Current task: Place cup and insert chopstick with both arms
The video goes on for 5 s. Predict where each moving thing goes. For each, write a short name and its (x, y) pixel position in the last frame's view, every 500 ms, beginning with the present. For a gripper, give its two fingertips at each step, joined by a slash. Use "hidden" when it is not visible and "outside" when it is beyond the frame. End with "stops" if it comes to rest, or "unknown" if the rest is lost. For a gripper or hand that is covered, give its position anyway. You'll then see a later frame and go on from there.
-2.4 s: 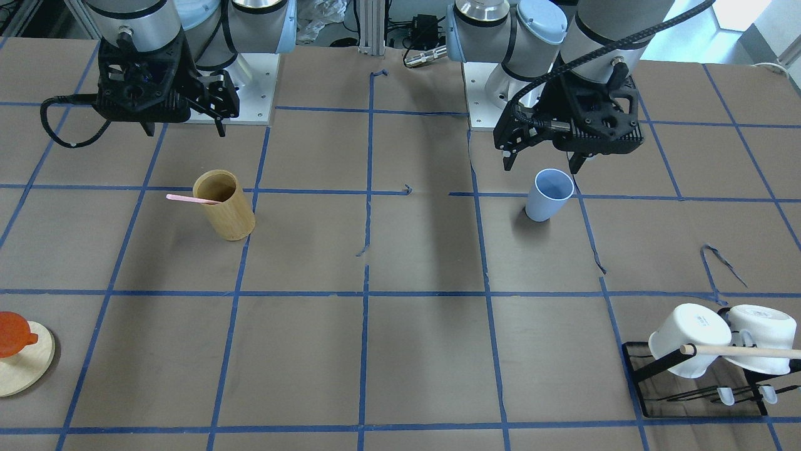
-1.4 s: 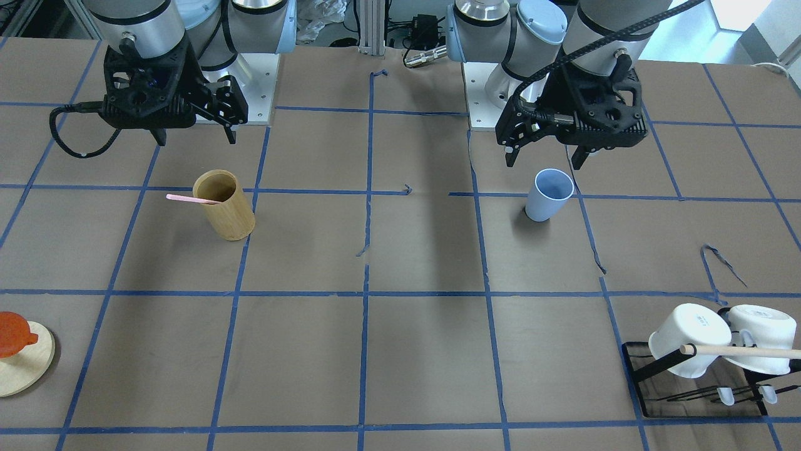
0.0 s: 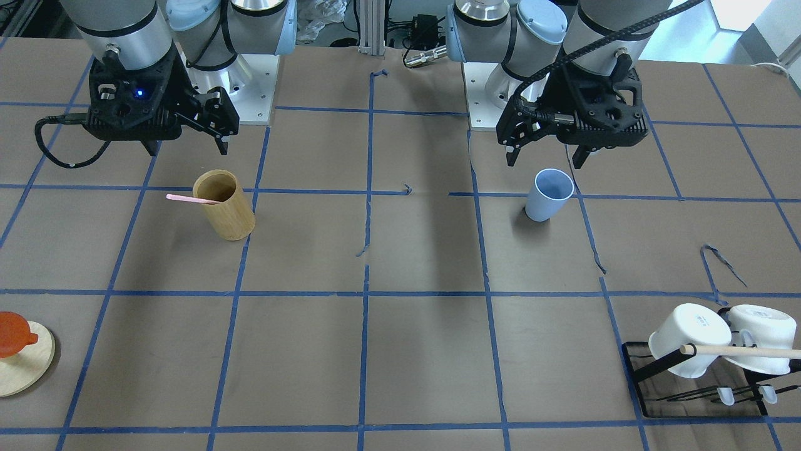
light blue cup: (548, 195) (548, 195) (548, 195) (548, 195) (548, 195) (548, 195) (548, 195) (533, 208) (511, 226) (489, 244) (432, 308)
robot's left gripper: (572, 164)/(512, 163) (572, 164)/(512, 163) (571, 164)/(511, 162) (562, 168)/(505, 166) (543, 192)/(494, 191) (554, 187)/(510, 189) (551, 182)/(512, 187) (535, 192)/(528, 193) (509, 206)/(507, 207) (473, 230)/(471, 231) (422, 304)/(420, 305)
robot's right gripper: (223, 150)/(159, 151) (213, 164)/(149, 162) (179, 199)/(121, 191) (198, 198)/(149, 190) (191, 198)/(169, 195) (189, 198)/(172, 196) (187, 200)/(177, 198) (188, 207)/(183, 206) (180, 199)/(175, 198) (164, 184)/(159, 184) (185, 184)/(179, 184)

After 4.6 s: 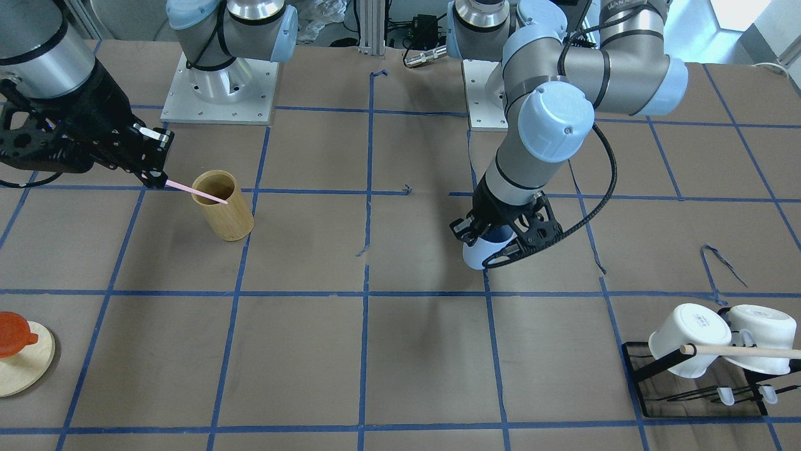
light blue cup: (486, 247) (423, 318) (385, 334) (357, 340) stops
pink chopstick: (193, 192) (215, 196) (227, 203) (237, 210) (240, 219) (242, 227) (301, 257) (344, 283) (349, 297) (347, 304) (345, 308)
robot's left gripper: (470, 240)/(468, 241) (411, 313)/(409, 315) (358, 337)/(356, 339) (355, 331)/(340, 341) (394, 323)/(346, 350) (444, 274)/(392, 296) (491, 179)/(441, 193) (553, 172)/(497, 178) (566, 171)/(508, 175) stops
robot's right gripper: (163, 184)/(158, 183) (190, 185)/(184, 185) (199, 197)/(192, 198) (220, 196)/(214, 197) (236, 192)/(230, 193) (228, 207)/(221, 208) (296, 242)/(289, 243) (349, 267)/(342, 269) (347, 279)/(341, 281) (359, 271)/(322, 279) (332, 206)/(267, 215)

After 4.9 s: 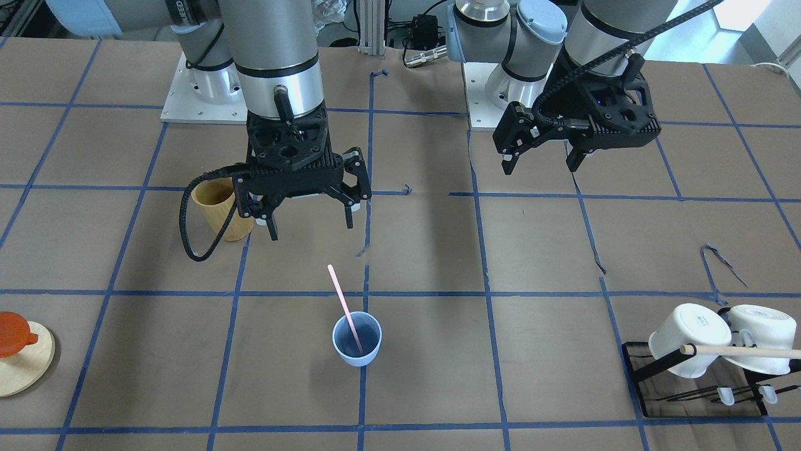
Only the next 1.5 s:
robot's right gripper: (346, 226)/(281, 237) (295, 180)/(233, 184) (256, 176)/(192, 175) (238, 169)/(173, 165)

